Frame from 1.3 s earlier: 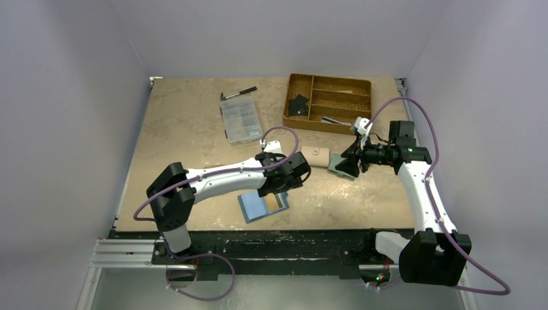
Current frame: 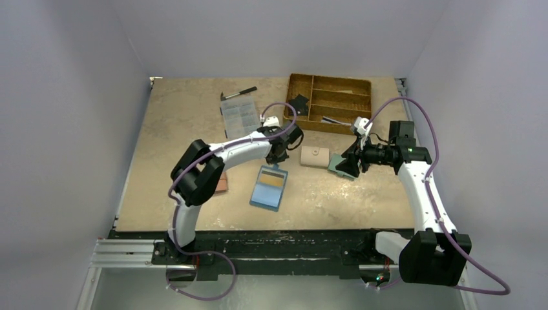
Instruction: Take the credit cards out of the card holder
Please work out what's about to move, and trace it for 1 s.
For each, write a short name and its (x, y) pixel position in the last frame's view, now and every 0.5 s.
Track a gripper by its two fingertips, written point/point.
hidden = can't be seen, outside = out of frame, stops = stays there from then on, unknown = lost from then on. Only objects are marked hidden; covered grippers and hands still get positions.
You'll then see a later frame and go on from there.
blue open card holder: (269, 188) (270, 175) (271, 171)
left gripper: (273, 164)/(277, 164) (276, 153)/(281, 153) (277, 150)/(283, 150)

